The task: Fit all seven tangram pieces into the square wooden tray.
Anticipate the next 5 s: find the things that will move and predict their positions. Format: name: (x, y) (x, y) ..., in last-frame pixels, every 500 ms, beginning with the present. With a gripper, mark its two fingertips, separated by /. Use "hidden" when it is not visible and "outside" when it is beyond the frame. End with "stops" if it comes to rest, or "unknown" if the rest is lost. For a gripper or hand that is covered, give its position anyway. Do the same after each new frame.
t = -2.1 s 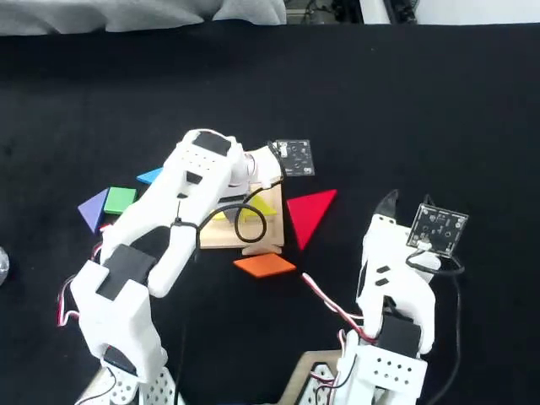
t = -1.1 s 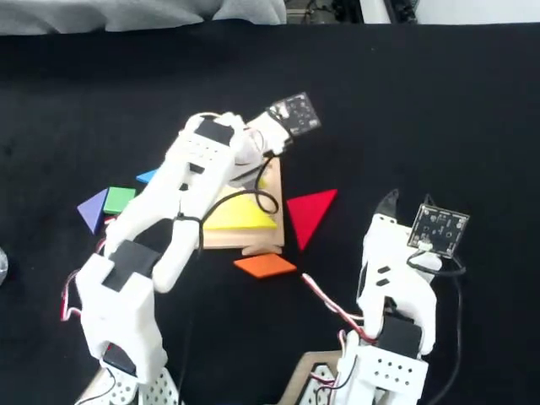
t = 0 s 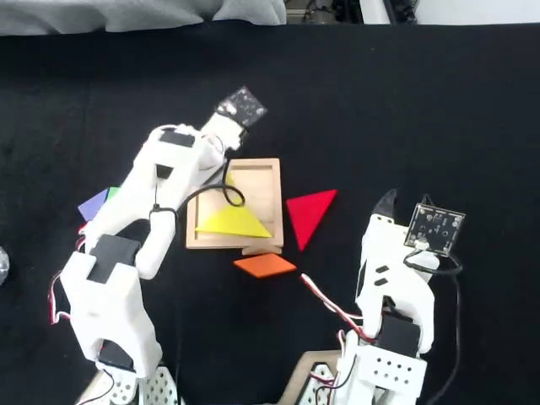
square wooden tray: (234, 203) (242, 211) stops
large yellow triangle: (234, 220) (247, 234) stops
left gripper: (232, 181)/(196, 199) (226, 224)/(196, 226) (218, 194)/(182, 196) (199, 225)/(162, 222) (191, 256)/(152, 248) (216, 277)/(178, 268) (209, 267)/(172, 260) (191, 254)/(152, 251) (174, 241)/(132, 241) (157, 234)/(115, 237) (144, 235)/(103, 241)
right gripper: (396, 189)/(426, 194) (396, 189)/(426, 194) (396, 189)/(426, 194) (357, 205)/(386, 204) (324, 216)/(352, 210) (317, 209)/(344, 203) (312, 221)/(337, 213) (295, 243)/(311, 229) (277, 265)/(286, 245) (266, 280)/(269, 255) (264, 283)/(266, 257)

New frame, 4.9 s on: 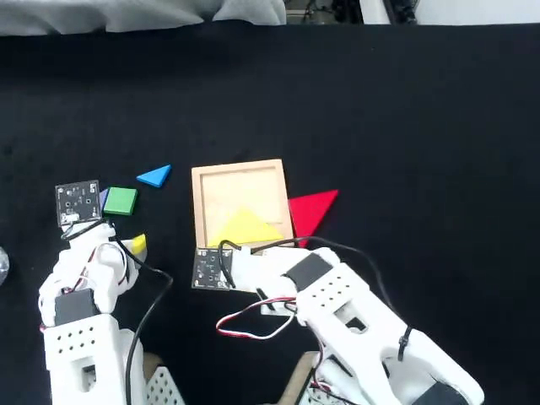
orange parallelogram: hidden hidden hidden (264, 271) (257, 282) hidden (267, 204) (268, 196) (267, 193) (258, 202) (265, 204)
right gripper: (265, 283)/(267, 256) (262, 284)/(263, 259) (260, 284)/(262, 259) (259, 284)/(261, 260) (260, 282)/(262, 270) (261, 248)/(267, 240) (264, 207)/(273, 202) (264, 199)/(273, 195) (262, 194)/(271, 191) (253, 201)/(263, 197) (253, 201)/(264, 197)

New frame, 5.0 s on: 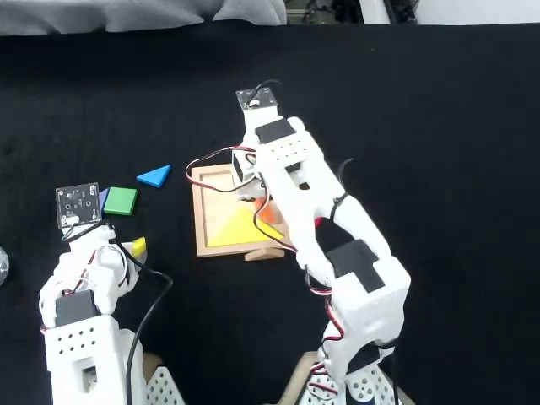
right gripper: (253, 201)/(264, 197) (247, 200)/(265, 193) (254, 201)/(272, 192) (263, 197)/(277, 190) (265, 189)/(278, 184) (268, 189)/(279, 184) (271, 200)/(283, 194) (271, 225)/(283, 216) (267, 257)/(278, 244) (267, 262)/(278, 248) (266, 265)/(275, 249)

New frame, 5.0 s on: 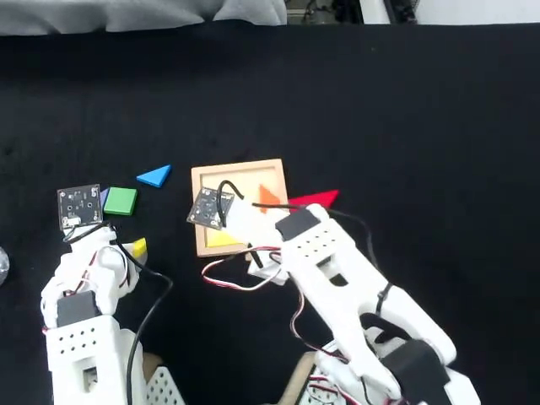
right gripper: (266, 265)/(275, 249) (268, 263)/(277, 249) (270, 261)/(279, 249) (274, 251)/(284, 240) (275, 245)/(286, 232) (271, 274)/(277, 257) (270, 273)/(273, 256) (269, 269)/(272, 255) (268, 266)/(270, 255) (267, 263)/(269, 253) (262, 246)/(264, 238)

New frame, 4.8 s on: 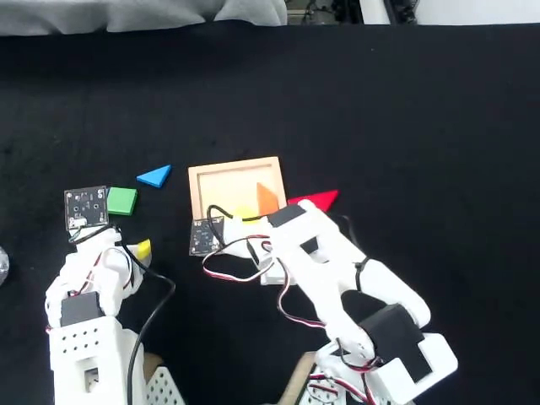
small tan triangle: hidden hidden hidden (237, 193) (238, 196) (242, 198) (249, 200) (253, 203) (254, 204) stops
right gripper: (266, 259)/(267, 251) (256, 225)/(258, 219) (244, 208)/(249, 203) (235, 195)/(242, 190) (235, 197)/(242, 193) (236, 197)/(245, 193) (238, 195)/(249, 189) (244, 194)/(256, 188) (257, 181)/(269, 176) (258, 189)/(270, 183) (259, 188)/(271, 183)

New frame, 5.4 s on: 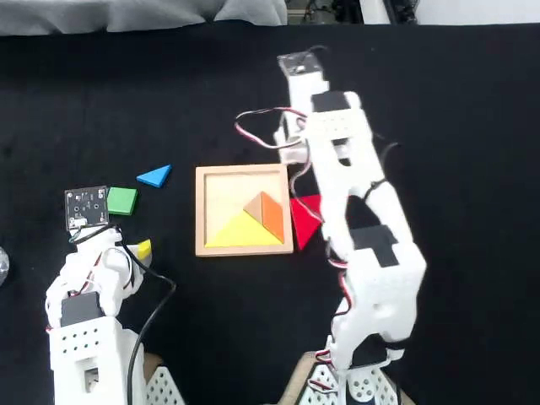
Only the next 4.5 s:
left gripper: (149, 240)/(109, 246) (155, 241)/(115, 245) (160, 233)/(117, 233) (154, 218)/(113, 213) (109, 209)/(75, 197) (70, 232)/(40, 213) (93, 234)/(69, 211) (107, 213)/(79, 204) (114, 187)/(81, 196) (121, 166)/(83, 191)
right gripper: (297, 165)/(310, 160) (321, 168)/(334, 165) (333, 175)/(347, 173) (341, 179)/(354, 179) (341, 178)/(354, 178) (348, 179)/(362, 179) stops

